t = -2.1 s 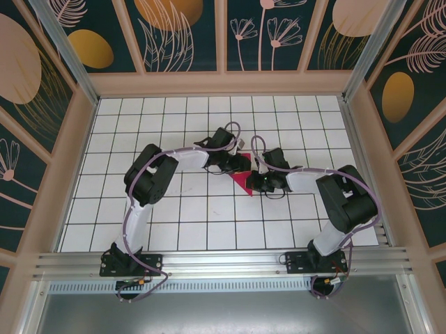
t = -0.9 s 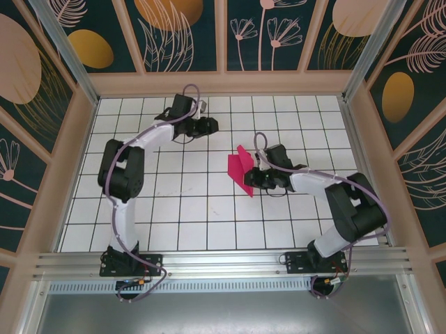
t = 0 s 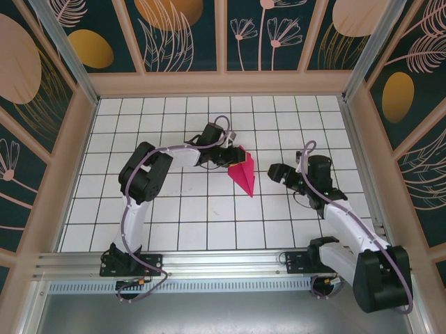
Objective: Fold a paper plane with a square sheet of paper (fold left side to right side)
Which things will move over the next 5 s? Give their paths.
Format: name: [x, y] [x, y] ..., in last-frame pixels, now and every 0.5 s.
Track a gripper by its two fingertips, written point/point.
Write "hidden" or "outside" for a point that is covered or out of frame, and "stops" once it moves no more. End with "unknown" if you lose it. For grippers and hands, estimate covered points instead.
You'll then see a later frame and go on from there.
pink paper sheet: [242, 169] [247, 154] [251, 139] [255, 135] [259, 134] [252, 152] [244, 166] [241, 170] [241, 171] [243, 171] [246, 170]
robot's left gripper: [240, 162]/[246, 159] [246, 151]/[246, 151] [251, 122]/[252, 122] [251, 129]/[252, 128] [229, 128]/[237, 126] [171, 121]/[185, 118] [154, 123]/[169, 118] [163, 128]/[179, 123] [212, 159]/[225, 156] [234, 171]/[246, 168] [239, 176]/[247, 174]
robot's right gripper: [269, 169]/[283, 174] [270, 166]/[279, 173] [261, 159]/[265, 164] [258, 153]/[259, 154] [264, 149]/[264, 149] [254, 159]/[255, 159] [241, 178]/[241, 178] [229, 186]/[242, 178] [257, 168]/[276, 169] [269, 172]/[285, 176] [269, 174]/[284, 178]

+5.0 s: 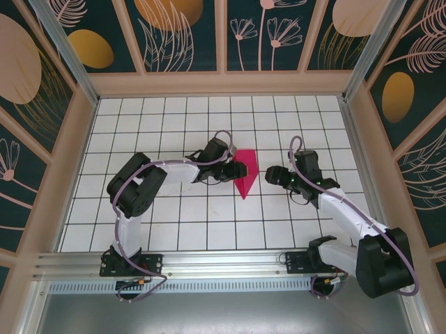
pink paper sheet: [246, 170] [248, 172] [251, 174] [251, 178] [249, 180] [247, 182] stops
robot's left gripper: [239, 176]/[247, 174] [242, 176]/[243, 176] [243, 179]/[243, 179] [240, 183]/[242, 183] [224, 165]/[233, 166] [240, 187]/[251, 193] [242, 190]/[255, 198] [241, 188]/[252, 195] [239, 184]/[254, 193] [223, 184]/[240, 189] [230, 189]/[245, 192]
robot's right gripper: [269, 174]/[284, 178] [262, 171]/[273, 175] [258, 164]/[265, 167] [259, 167]/[259, 167] [258, 168]/[258, 169] [254, 170]/[254, 171] stops

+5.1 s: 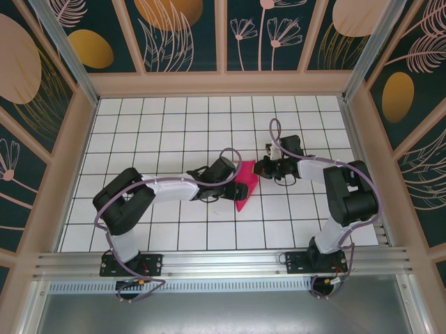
pink paper sheet: [245, 182] [245, 182] [242, 184] [242, 187] [241, 187] [241, 187] [240, 188] [240, 188] [240, 187] [237, 185] [233, 182]
robot's left gripper: [230, 190]/[245, 192] [238, 190]/[248, 191] [240, 188]/[249, 188] [232, 184]/[244, 183] [227, 181]/[239, 184] [237, 194]/[252, 202] [233, 197]/[246, 204] [234, 197]/[244, 203] [238, 199]/[241, 201] [236, 198]/[236, 198] [231, 197]/[231, 197]
robot's right gripper: [252, 171]/[253, 171] [252, 172]/[252, 172] [251, 174]/[251, 174] [251, 178]/[251, 178] [249, 176]/[250, 177] [248, 177]/[249, 177] [248, 177]/[249, 177] [248, 177]/[249, 177] [248, 177]/[249, 177] [254, 158]/[262, 161] [254, 178]/[261, 180]

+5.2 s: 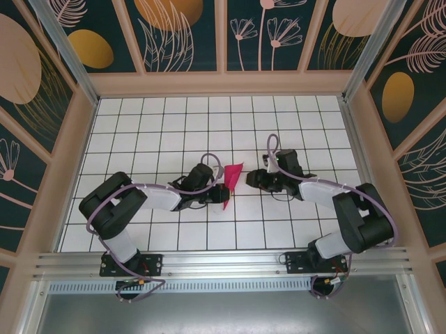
robot's right gripper: [246, 180]/[252, 182] [234, 176]/[241, 178] [231, 176]/[238, 178] [230, 178]/[237, 180] [230, 178]/[237, 180] [231, 178]/[237, 180] [230, 177]/[237, 180] [230, 174]/[235, 175] [224, 177]/[228, 178] stops

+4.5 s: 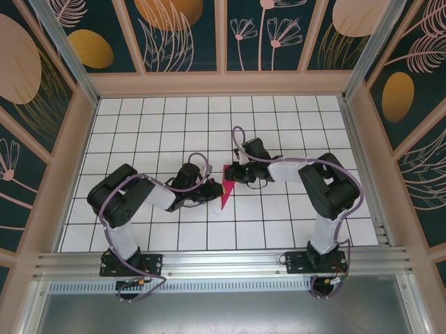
robot's left gripper: [224, 192]/[225, 192] [225, 192]/[225, 191] [221, 185]/[222, 184] [228, 193]/[229, 193] [227, 199]/[228, 199] [228, 201]/[229, 201] [227, 190]/[228, 189] [228, 195]/[229, 195] stops
robot's right gripper: [225, 177]/[229, 177] [227, 178]/[230, 179] [227, 179]/[230, 179] [227, 179]/[230, 179] [227, 179]/[230, 179] [227, 179]/[230, 179] [227, 179]/[230, 179] [228, 179]/[230, 179] [231, 178]/[231, 178] [241, 167]/[241, 167] [249, 156]/[251, 156]

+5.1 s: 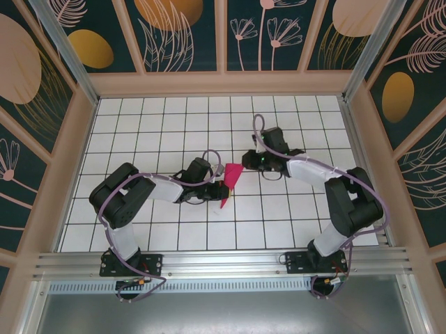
robot's left gripper: [229, 195]/[230, 195] [229, 195]/[230, 195] [229, 195]/[230, 195] [230, 195]/[230, 195] [228, 201]/[228, 201] [225, 206]/[225, 206] [221, 212]/[221, 212] [214, 218]/[215, 218] [228, 198]/[229, 198] [227, 201]/[228, 201] [227, 201]/[228, 201]
robot's right gripper: [243, 162]/[245, 162] [232, 178]/[233, 178] [229, 176]/[230, 176] [230, 180]/[231, 180] [230, 181]/[231, 181] [229, 182]/[230, 182] [229, 182]/[230, 183] [231, 180]/[232, 180] [231, 179]/[232, 179] [235, 175]/[235, 175] [230, 182]/[230, 182]

